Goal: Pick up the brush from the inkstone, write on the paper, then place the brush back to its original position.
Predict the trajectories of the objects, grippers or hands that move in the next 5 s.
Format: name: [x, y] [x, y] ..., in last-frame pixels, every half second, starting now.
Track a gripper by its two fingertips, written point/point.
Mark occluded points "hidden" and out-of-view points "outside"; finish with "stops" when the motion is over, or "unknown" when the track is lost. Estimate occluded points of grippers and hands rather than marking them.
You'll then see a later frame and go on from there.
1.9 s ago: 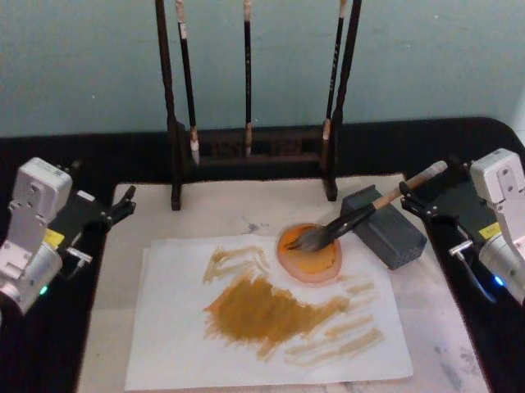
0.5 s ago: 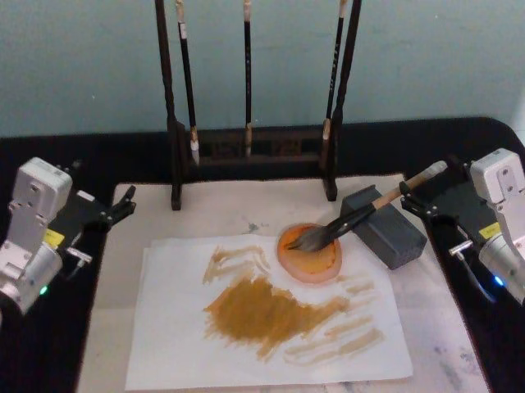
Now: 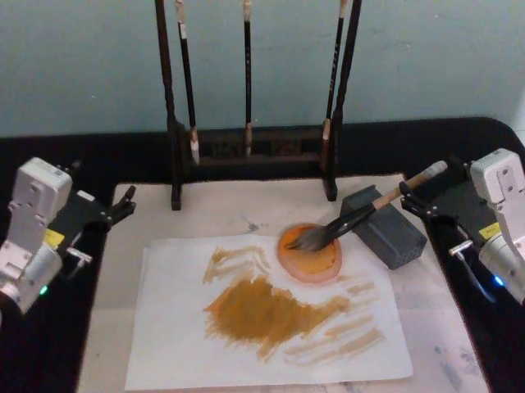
robot's right gripper: [403, 182]/[449, 155] [403, 182]/[449, 155] [403, 182]/[449, 155] [403, 182]/[449, 155] [403, 182]/[450, 155] [400, 181]/[445, 172] [404, 176]/[439, 190] [399, 167]/[428, 190] [396, 163]/[422, 189] [393, 165]/[419, 191] [391, 161]/[417, 187]

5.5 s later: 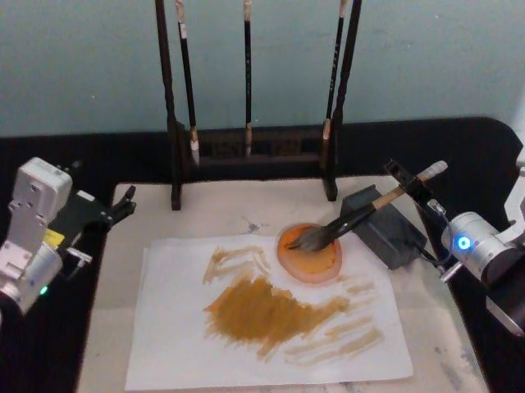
large calligraphy brush: [363, 211] [363, 211] [363, 212] [364, 215] [366, 213] [367, 199] [367, 181] [366, 162] [342, 162] [318, 162] [292, 167]
robot's right gripper: [387, 158]/[412, 182] [388, 159]/[411, 181] [393, 164]/[405, 176] [401, 172]/[402, 173] [401, 172]/[402, 173] [401, 154]/[402, 155] [398, 121]/[399, 122] [385, 98]/[386, 99] [357, 99]/[359, 98] [324, 95]/[325, 94] [277, 104]/[279, 103]

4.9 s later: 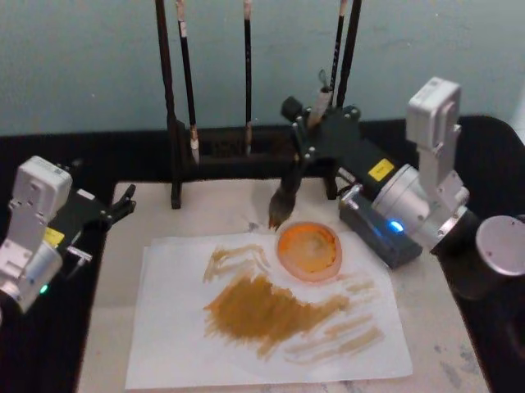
large calligraphy brush: [299, 162] [263, 184] [274, 201] [285, 209] [286, 216] [284, 221] [288, 225] [294, 230] [304, 237] [316, 242] [323, 210]
robot's right gripper: [288, 100]/[290, 98] [247, 121]/[248, 120] [255, 143]/[256, 141] [267, 151]/[269, 149] [264, 161]/[266, 159] [259, 171]/[261, 169] [261, 176]/[263, 174] [267, 185]/[268, 183] [274, 194]/[276, 192] [286, 201]/[288, 199] [300, 160]/[302, 158]

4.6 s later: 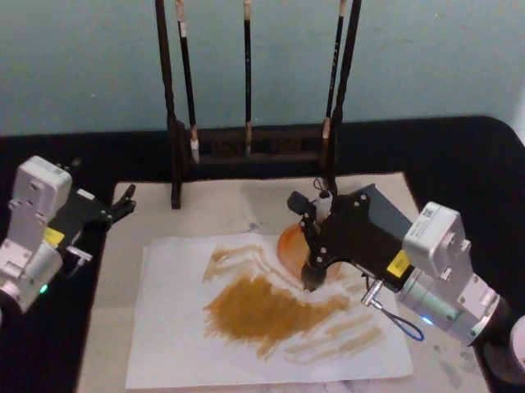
large calligraphy brush: [318, 242] [324, 202] [354, 168] [359, 180] [363, 192] [362, 198] [360, 203] stops
robot's right gripper: [289, 199]/[290, 197] [306, 148]/[307, 146] [360, 103]/[361, 102] [395, 118]/[396, 118] [399, 135]/[400, 136] [395, 146]/[396, 147] [394, 153]/[395, 153] [394, 154]/[395, 155] [395, 154]/[396, 155] [391, 149]/[398, 157] [384, 142]/[403, 162]

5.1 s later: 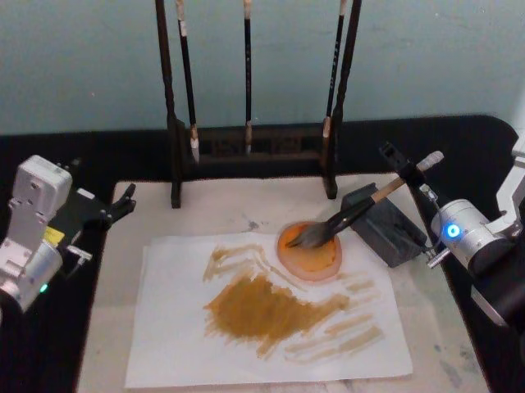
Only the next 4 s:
robot's right gripper: [383, 142]/[404, 163] [387, 146]/[410, 171] [409, 161]/[432, 186] [418, 170]/[460, 178] [390, 187]/[441, 172] [386, 191]/[437, 173] stops

